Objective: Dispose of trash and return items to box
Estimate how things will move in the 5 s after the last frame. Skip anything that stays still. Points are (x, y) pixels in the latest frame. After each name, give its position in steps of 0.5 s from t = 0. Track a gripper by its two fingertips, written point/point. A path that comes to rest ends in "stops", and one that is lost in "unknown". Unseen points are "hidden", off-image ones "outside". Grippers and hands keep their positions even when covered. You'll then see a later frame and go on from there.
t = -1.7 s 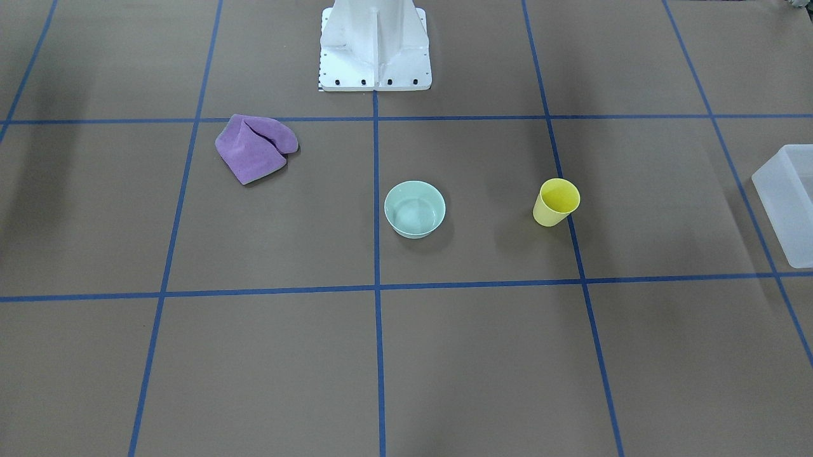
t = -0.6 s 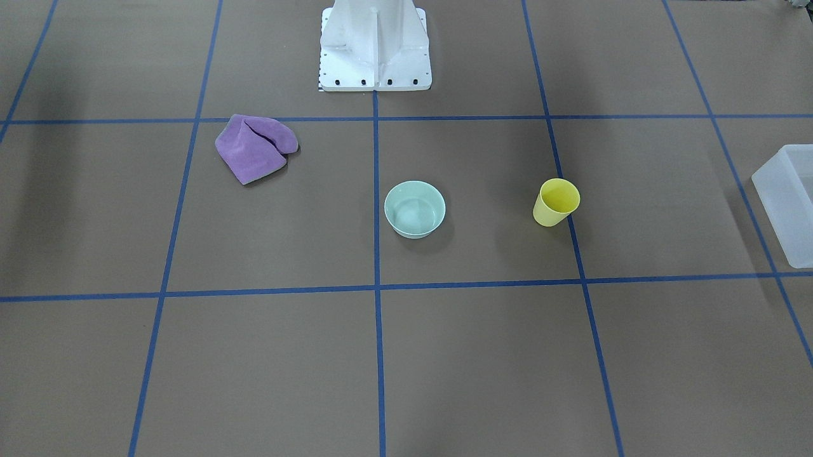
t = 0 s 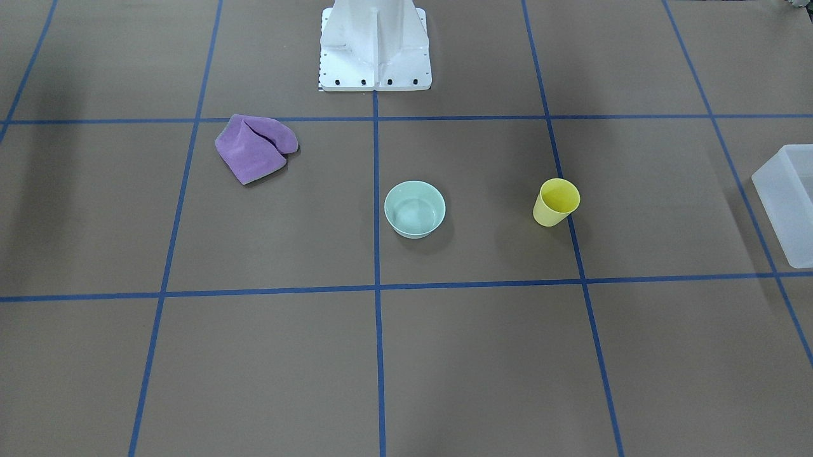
yellow cup: (555, 202) (555, 202) (555, 202) (555, 202) (555, 202) (555, 202) (579, 192) (614, 179) (643, 168) hidden hidden
robot's left gripper: outside outside/(788, 94) (707, 144)/(659, 141) (616, 173)/(572, 175) (602, 179)/(561, 181) (601, 180)/(566, 181) (583, 182)/(581, 182) (597, 172)/(596, 172) (707, 135)/(706, 135) outside outside

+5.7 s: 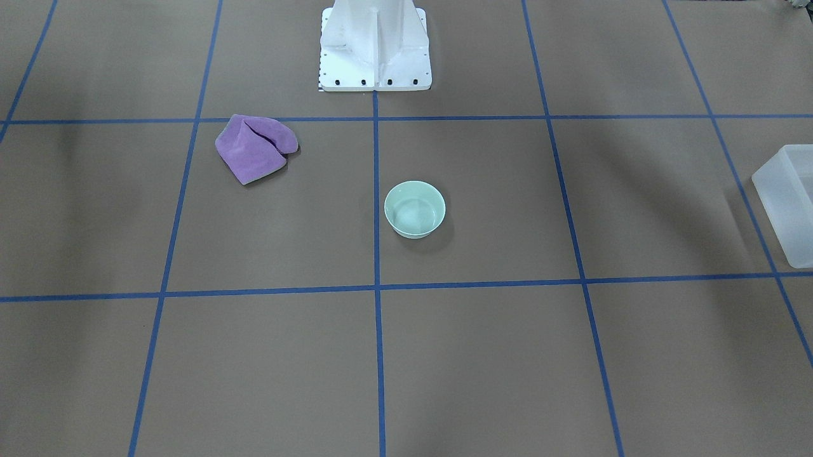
robot's left gripper: outside outside outside outside outside outside outside (658, 155)/(609, 157) (517, 166)/(472, 170) (488, 177)/(448, 184) (465, 193)/(438, 196)
robot's right gripper: outside outside outside outside outside outside outside (8, 152)/outside (43, 160)/outside (91, 164)/(40, 167) (97, 164)/(46, 166)

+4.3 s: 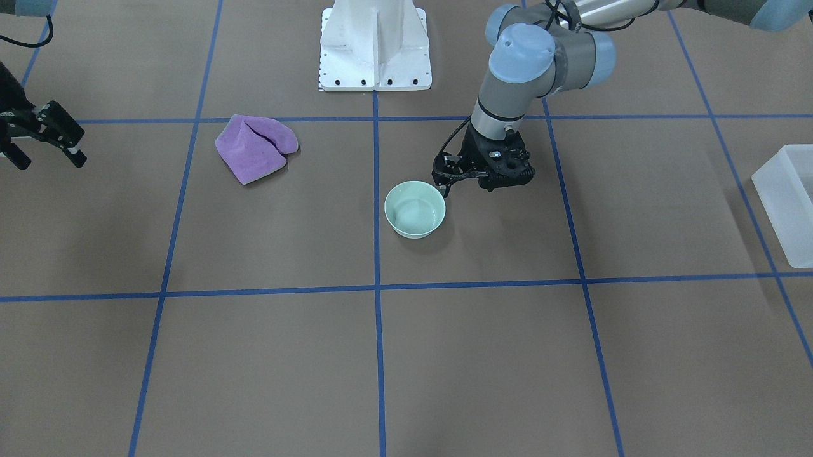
mint green bowl: (414, 209) (414, 209) (416, 209) (449, 204) (578, 197) (715, 190) (796, 185) hidden hidden hidden hidden
robot's left gripper: (495, 174)/(453, 180) (473, 187)/(438, 192) (448, 195)/(447, 196) (476, 190)/(475, 190) (599, 160)/(598, 160) (767, 147)/(766, 147) outside outside outside outside outside
robot's right gripper: (80, 165)/(29, 168) (96, 164)/(46, 166) (98, 164)/(47, 166) (103, 164)/(53, 167) (142, 163)/(93, 169) (186, 163)/(138, 170) (212, 168)/(163, 173) (217, 169)/(167, 173) stops

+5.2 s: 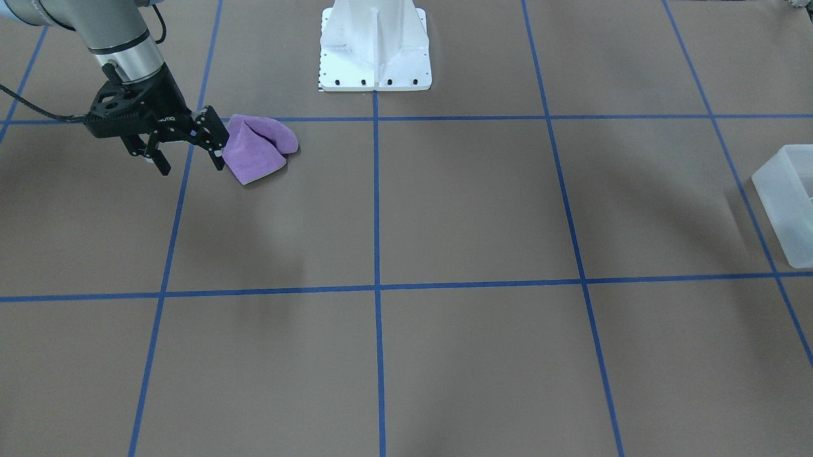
robot's right gripper: (221, 169)/(172, 174) (230, 166)/(181, 171) (234, 164)/(186, 169) (236, 163)/(188, 168) (239, 162)/(191, 166) (267, 141)/(222, 142) (257, 107)/(211, 105) (275, 103)/(233, 101) (267, 115)/(238, 113) (258, 128)/(229, 127) (259, 133)/(232, 131)

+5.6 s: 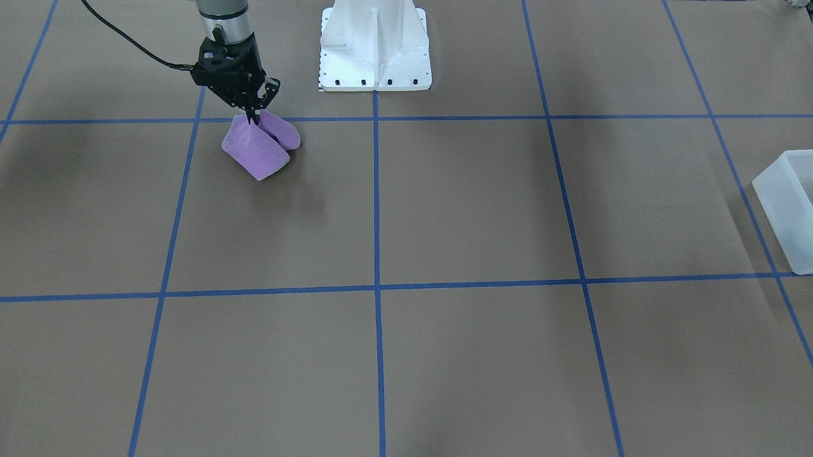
purple cloth: (260, 143) (210, 145) (155, 146) (18, 154) hidden hidden hidden hidden hidden hidden hidden
robot's right gripper: (258, 126)/(256, 126) (232, 108)/(230, 108) (127, 124)/(125, 124) outside outside outside outside outside outside outside outside

